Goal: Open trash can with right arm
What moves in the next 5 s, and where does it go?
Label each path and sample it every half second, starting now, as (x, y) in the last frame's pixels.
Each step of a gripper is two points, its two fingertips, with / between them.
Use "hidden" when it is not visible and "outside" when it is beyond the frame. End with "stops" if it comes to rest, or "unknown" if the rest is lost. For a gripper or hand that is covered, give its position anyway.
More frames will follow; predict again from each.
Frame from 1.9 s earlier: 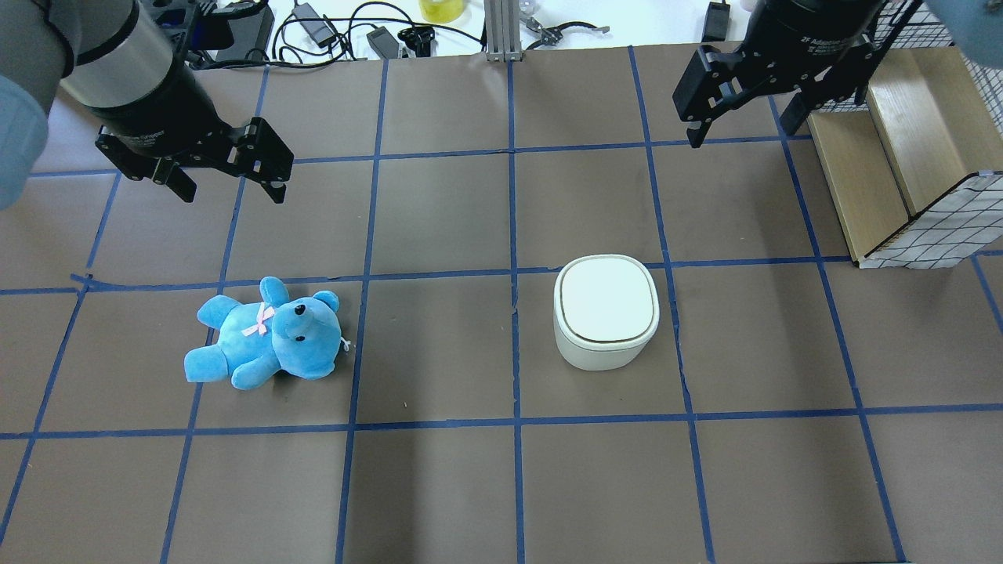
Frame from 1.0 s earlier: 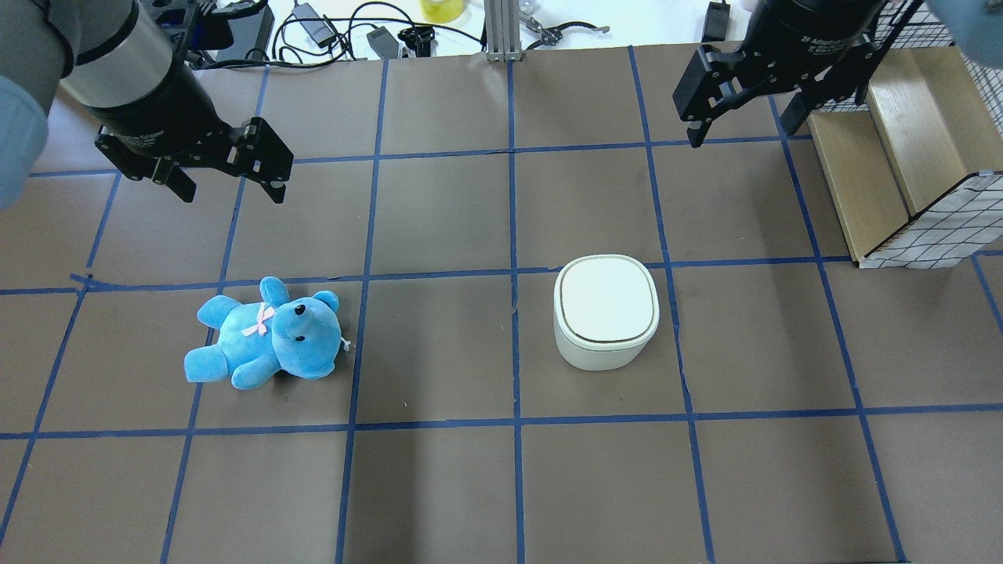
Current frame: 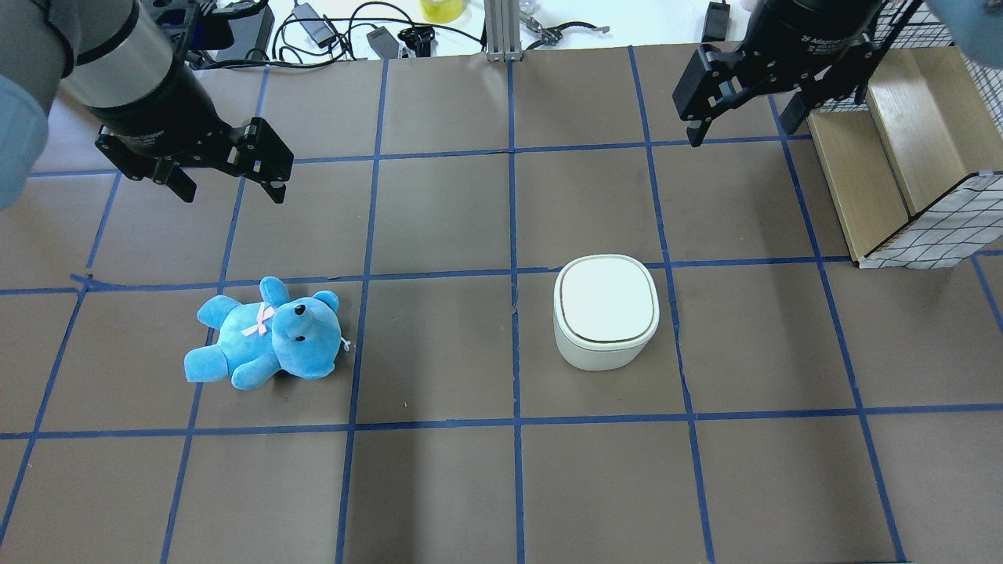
robot's right gripper: (694, 140)/(780, 130) (689, 140)/(776, 133) (647, 147)/(735, 150) (571, 179)/(653, 187) (576, 223)/(649, 219) (597, 245)/(626, 241) (613, 260)/(613, 260) (615, 280)/(615, 279) (617, 277)/(618, 277) (633, 275)/(633, 275) (629, 286)/(630, 286)

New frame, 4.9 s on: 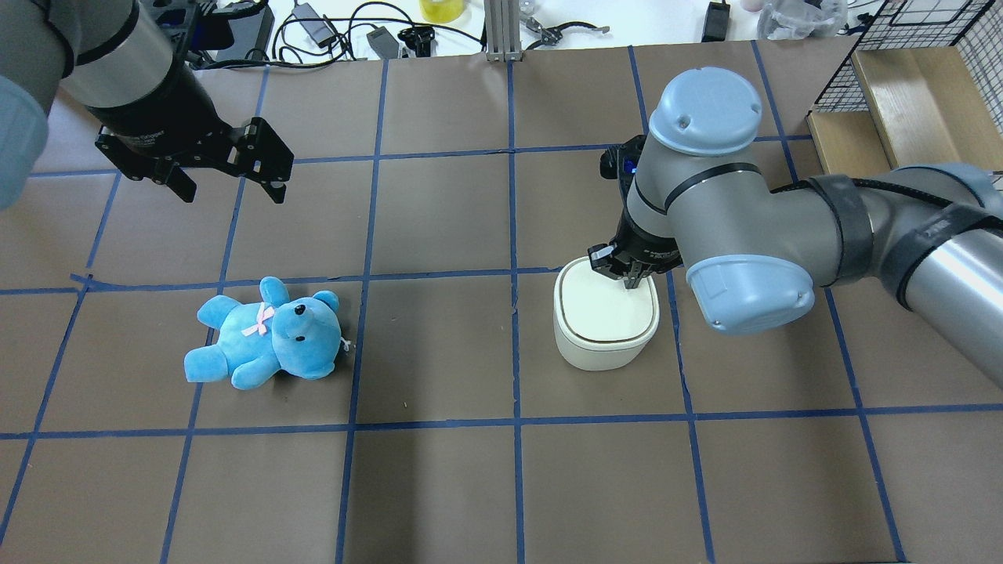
robot's right gripper: (630, 284)/(630, 283) (629, 285)/(629, 285) (631, 270)/(631, 270) (640, 252)/(640, 252) (635, 278)/(635, 278) (637, 263)/(637, 263) (649, 210)/(650, 210) (660, 154)/(685, 149) (718, 107)/(787, 92) (761, 103)/(826, 85) (766, 97)/(833, 85)

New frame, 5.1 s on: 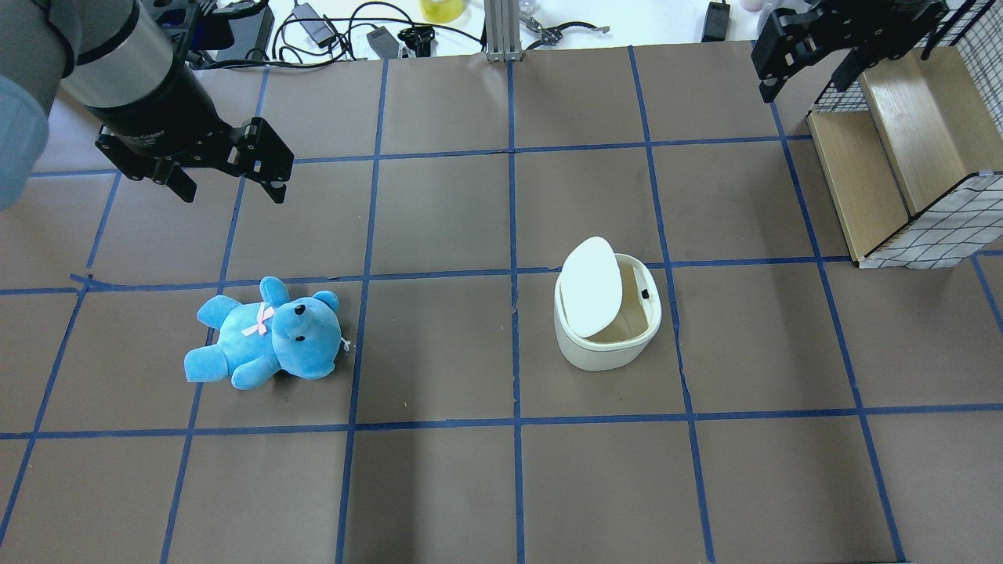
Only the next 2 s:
robot's right gripper: (766, 96)/(834, 86) (767, 91)/(837, 87) (765, 100)/(838, 97) (763, 112)/(837, 109) (764, 109)/(838, 107)

